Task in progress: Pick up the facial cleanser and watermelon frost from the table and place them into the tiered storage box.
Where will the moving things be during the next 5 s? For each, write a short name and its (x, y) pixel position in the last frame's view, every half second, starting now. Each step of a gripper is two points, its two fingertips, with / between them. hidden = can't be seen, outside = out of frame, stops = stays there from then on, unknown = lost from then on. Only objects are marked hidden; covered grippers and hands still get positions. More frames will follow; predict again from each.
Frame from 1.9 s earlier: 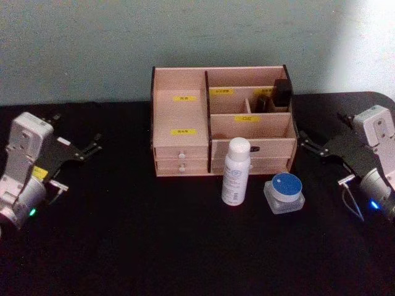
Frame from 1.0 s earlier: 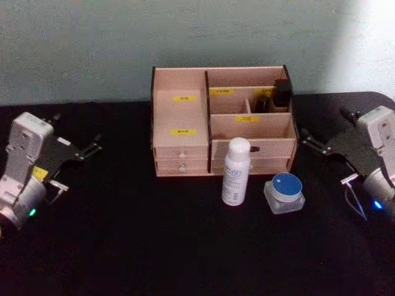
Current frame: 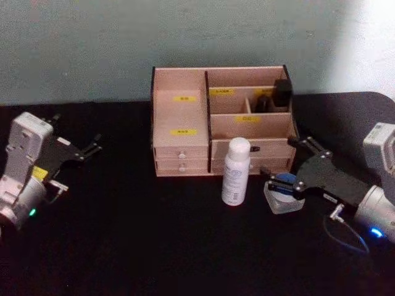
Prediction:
white spray bottle: (236, 172) (236, 172) (236, 172) (236, 172) (236, 172) (236, 172) (238, 170) (240, 137) (243, 104) (245, 82) (242, 75)
robot's right gripper: (263, 168)/(291, 138) (244, 181)/(266, 151) (232, 180)/(252, 152) (226, 176)/(247, 149) (226, 175)/(247, 149) (227, 172)/(244, 151) (229, 169)/(242, 153) (230, 161)/(242, 145) (236, 103)/(251, 88) (239, 75)/(256, 62) (234, 70)/(250, 58)

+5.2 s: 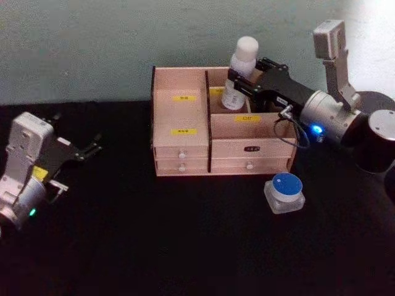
white spray bottle: (240, 74) (235, 83) (233, 91) stops
robot's right gripper: (232, 70)/(248, 59) (227, 78)/(242, 67) (225, 89)/(240, 78) (225, 93)/(240, 82) (224, 94)/(241, 82) (221, 96)/(246, 77) (236, 86)/(263, 65) (270, 125)/(297, 102) (282, 173)/(308, 150) (278, 190)/(303, 168) (273, 197)/(297, 174)

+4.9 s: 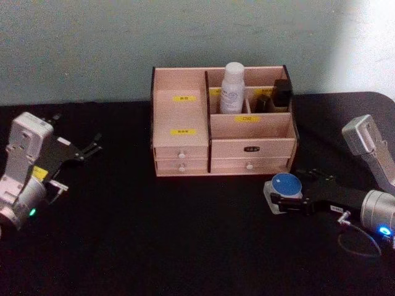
clear jar with blue lid: (284, 194) (283, 195) (283, 195) (283, 195) (280, 195) (264, 178) (248, 161) (231, 142) (210, 120) (192, 110) (187, 111)
robot's right gripper: (274, 195)/(298, 172) (273, 198)/(296, 175) (273, 199)/(297, 176) (274, 197)/(296, 176) (276, 195)/(293, 178) (276, 195)/(292, 178) (259, 176)/(275, 157) (231, 142)/(246, 123) (208, 118)/(222, 100) (188, 108)/(202, 90) (180, 110)/(194, 92)

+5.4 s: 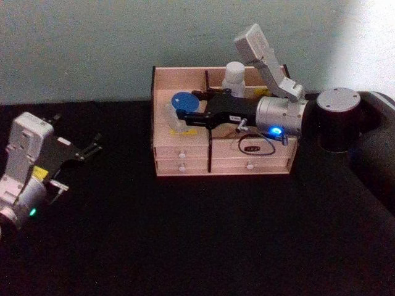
robot's right gripper: (179, 111)/(193, 94) (179, 111)/(193, 94) (179, 111)/(194, 94) (177, 115)/(197, 91) (188, 101)/(210, 74) (246, 115)/(274, 89) (322, 104)/(363, 90) (321, 133)/(361, 121) stops

